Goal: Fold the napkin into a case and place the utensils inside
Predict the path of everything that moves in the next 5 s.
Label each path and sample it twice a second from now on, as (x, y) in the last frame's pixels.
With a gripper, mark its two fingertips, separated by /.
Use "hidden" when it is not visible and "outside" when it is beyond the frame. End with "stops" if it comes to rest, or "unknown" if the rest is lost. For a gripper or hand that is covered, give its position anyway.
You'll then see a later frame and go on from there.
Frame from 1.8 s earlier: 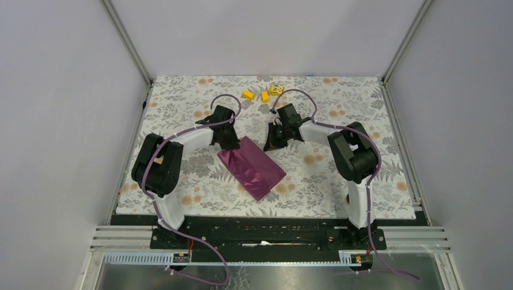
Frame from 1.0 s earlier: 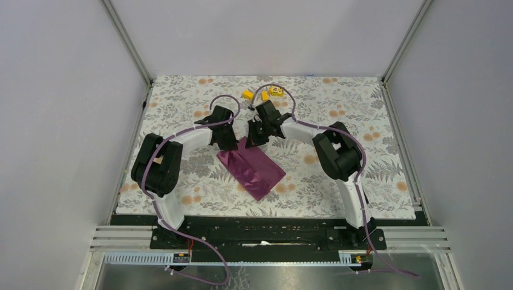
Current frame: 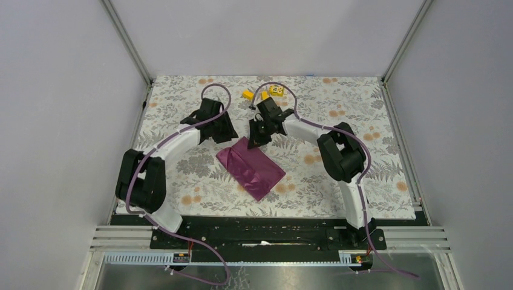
robot's left gripper: (231, 138)/(237, 136) (230, 148)/(230, 148) (228, 146)/(233, 143) (228, 156)/(228, 156) (228, 155)/(228, 155) (229, 154)/(229, 154) (224, 153)/(232, 149) (216, 169)/(219, 167) (236, 148)/(238, 147) (235, 160)/(254, 158) (265, 184)/(282, 190)
robot's right gripper: (249, 147)/(250, 147) (250, 171)/(250, 171) (247, 170)/(249, 171) (225, 169)/(230, 170) (227, 176)/(232, 177) (248, 198)/(254, 198) (270, 151)/(281, 153) (274, 163)/(277, 164) (271, 187)/(273, 188) (289, 164)/(300, 168) (300, 166)/(312, 172)

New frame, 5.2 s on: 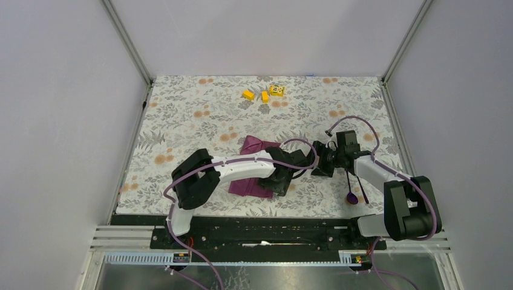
purple cloth napkin: (256, 167) (256, 167) (255, 166) (254, 166) (255, 166) (255, 167) (260, 168) (274, 169) (272, 168) (265, 168) (262, 169)
robot's left gripper: (264, 188)/(277, 193) (267, 191)/(274, 194) (269, 192)/(269, 192) (267, 188)/(267, 188) (267, 187)/(267, 187) (267, 189)/(267, 189) (275, 188)/(275, 188) (294, 190)/(294, 190) (278, 187)/(278, 187) (267, 188)/(267, 188) (259, 191)/(262, 190)
robot's right gripper: (299, 167)/(311, 173) (297, 169)/(308, 174) (294, 170)/(305, 176) (278, 158)/(287, 167) (276, 151)/(281, 158) (277, 152)/(279, 155) (285, 150)/(285, 150) (298, 148)/(298, 148) (283, 144)/(283, 144) (271, 145)/(271, 145) (263, 147)/(263, 147)

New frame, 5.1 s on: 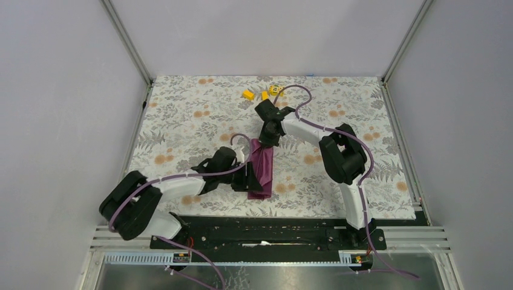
purple cloth napkin: (261, 169) (259, 171) (257, 172) (255, 174) stops
robot's left gripper: (256, 190)/(263, 189) (247, 170)/(259, 169) (250, 165)/(260, 163) (248, 165)/(249, 164) (248, 166)/(248, 166) (248, 166)/(248, 166) (248, 166)/(248, 166) (246, 167)/(251, 165) (230, 149)/(238, 146) (235, 154)/(240, 154) (234, 156)/(238, 156)
robot's right gripper: (264, 147)/(264, 147) (262, 146)/(262, 146) (255, 148)/(255, 148) (248, 151)/(251, 152) (241, 152)/(254, 154) (252, 145)/(261, 149) (253, 147)/(257, 150) (252, 147)/(252, 147) (247, 148)/(247, 148) stops

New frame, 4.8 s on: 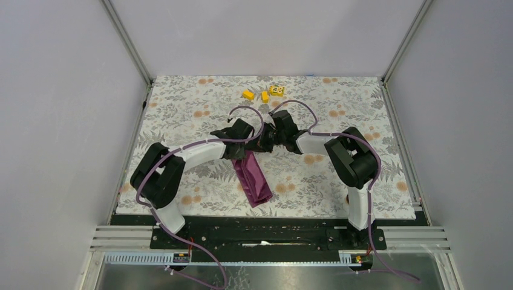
robot's left gripper: (234, 155)/(239, 155) (236, 154)/(236, 154) (235, 154)/(235, 154) (235, 155)/(235, 155) (230, 160)/(230, 160) (228, 160)/(228, 160) (229, 159)/(229, 159) (230, 160)/(230, 160) (227, 163)/(227, 163) (227, 162)/(227, 162) (229, 158)/(229, 158)
robot's right gripper: (246, 148)/(246, 148) (245, 149)/(245, 149) (238, 157)/(238, 157) (236, 159)/(236, 159) (235, 162)/(237, 163) (234, 158)/(236, 160) (231, 158)/(231, 158) (229, 165)/(230, 165) (239, 158)/(241, 160) (235, 152)/(239, 154) (229, 162)/(230, 162)

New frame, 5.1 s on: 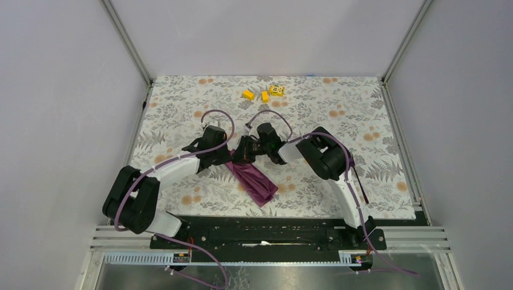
robot's left gripper: (230, 157)/(230, 157) (220, 157)/(229, 153) (224, 158)/(225, 158) (222, 156)/(227, 154) (220, 159)/(224, 157) (219, 164)/(222, 163) (215, 163)/(222, 159) (217, 157)/(221, 155) (222, 155)/(222, 155) (228, 153)/(228, 153) (226, 151)/(229, 149)

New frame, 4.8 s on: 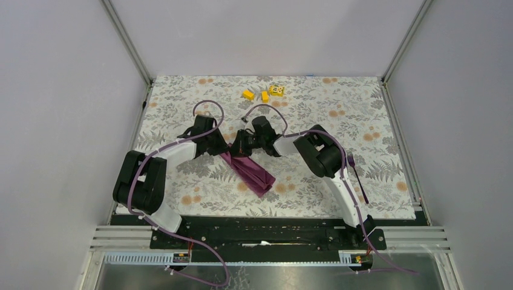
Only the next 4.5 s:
robot's left gripper: (227, 150)/(229, 148) (223, 154)/(226, 152) (219, 154)/(228, 149) (222, 177)/(230, 172) (231, 180)/(236, 176) (234, 178)/(238, 174) (238, 172)/(241, 170) (238, 176)/(238, 176) stops
robot's right gripper: (226, 156)/(226, 156) (230, 157)/(232, 158) (250, 159)/(258, 156) (257, 171)/(265, 167) (253, 175)/(263, 166) (253, 179)/(261, 169) (254, 178)/(259, 172) (254, 174)/(254, 174) (246, 181)/(246, 181) (244, 184)/(244, 184)

